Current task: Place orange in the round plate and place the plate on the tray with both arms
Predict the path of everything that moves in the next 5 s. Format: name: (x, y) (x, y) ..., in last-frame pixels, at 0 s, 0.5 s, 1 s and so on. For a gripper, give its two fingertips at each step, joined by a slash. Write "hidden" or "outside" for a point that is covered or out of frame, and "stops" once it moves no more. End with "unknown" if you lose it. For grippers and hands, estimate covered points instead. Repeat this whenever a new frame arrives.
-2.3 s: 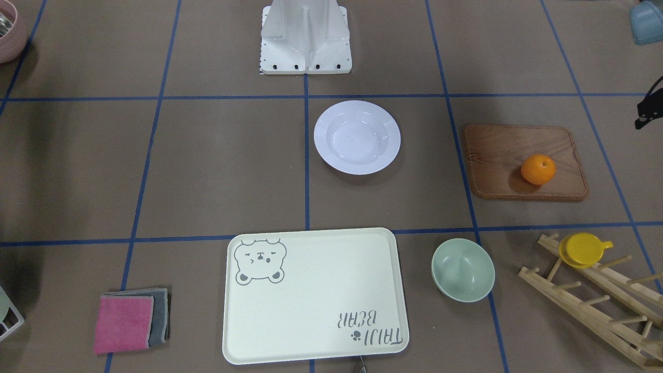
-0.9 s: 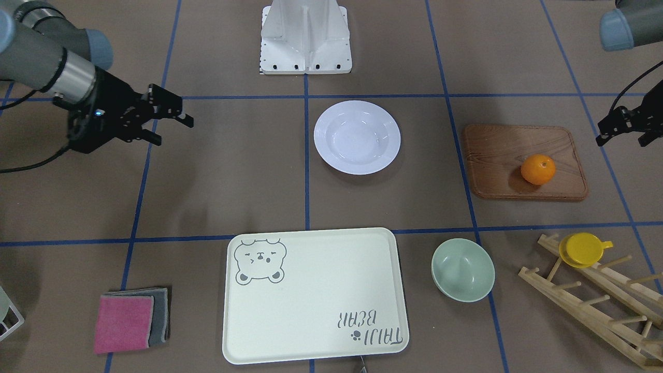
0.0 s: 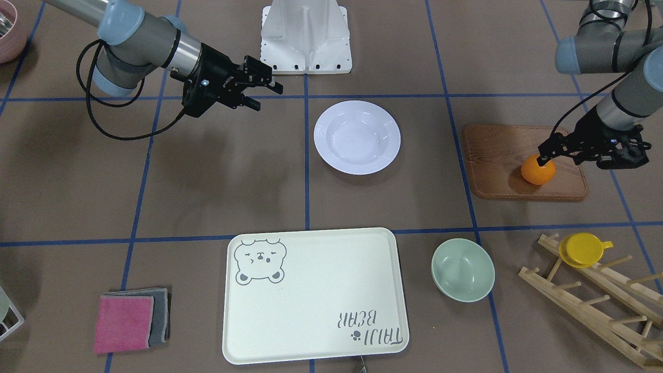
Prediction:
orange: (538, 170) (538, 170) (538, 170) (538, 170) (522, 169) (494, 169) (462, 165) (421, 151) (395, 133) (382, 125) (373, 122)
white round plate: (357, 137) (357, 137) (357, 137) (357, 137) (357, 137) (357, 137) (357, 137) (357, 137) (357, 137) (363, 136) (372, 136)
robot's left gripper: (574, 162)/(541, 163) (568, 170)/(535, 171) (559, 172)/(527, 174) (555, 171)/(523, 173) (547, 169)/(518, 170) (528, 167)/(502, 168) (473, 166)/(447, 168) (432, 151)/(406, 153) (407, 131)/(381, 132) (389, 122)/(363, 122) (385, 121)/(359, 121)
robot's right gripper: (282, 91)/(261, 107) (287, 90)/(266, 106) (290, 90)/(270, 106) (290, 90)/(270, 106) (294, 89)/(273, 105) (311, 96)/(291, 112) (317, 111)/(298, 126) (327, 126)/(307, 139) (335, 133)/(315, 145) (340, 131)/(321, 142) (336, 133)/(333, 135)

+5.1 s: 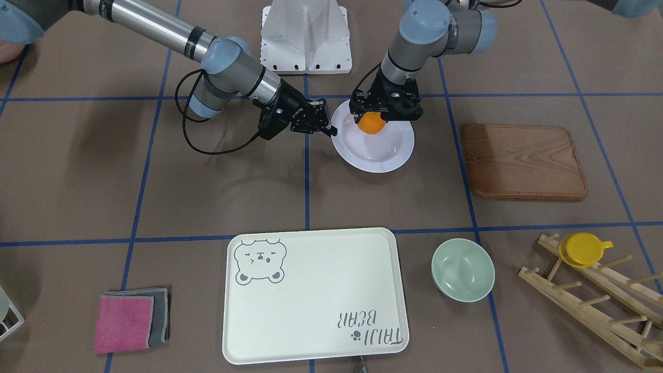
orange: (372, 121) (383, 132) (390, 130) (396, 131) (386, 176) (358, 228) (328, 271) (317, 287) stops
white round plate: (373, 136) (371, 134) (374, 128) (380, 127) (371, 166) (348, 215) (324, 256) (314, 272) stops
robot's left gripper: (385, 121)/(359, 121) (390, 123)/(359, 122) (400, 116)/(366, 114) (442, 101)/(403, 97) (496, 122)/(453, 116) (530, 145)/(484, 140) (536, 156)/(490, 150) (537, 157)/(491, 151) (540, 157)/(495, 152) (543, 159)/(497, 154) (548, 171)/(503, 164)
robot's right gripper: (335, 134)/(334, 135) (333, 132)/(332, 133) (339, 122)/(338, 123) (341, 116)/(340, 117) (329, 144)/(329, 145) (310, 198)/(310, 199) (294, 225)/(294, 225) (288, 232)/(288, 232) (290, 236)/(286, 233) (294, 231)/(267, 220) (262, 198)/(222, 202)

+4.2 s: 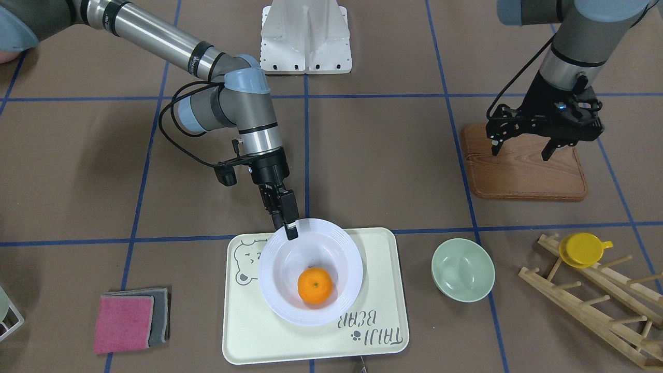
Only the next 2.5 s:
robot's left gripper: (542, 157)/(496, 152) (544, 161)/(498, 156) (555, 174)/(510, 167) (621, 179)/(576, 169) outside/(625, 163) outside/(635, 154)
robot's right gripper: (293, 238)/(282, 230) (288, 218)/(254, 212) (232, 195)/(190, 203) (78, 213)/(25, 224) outside outside

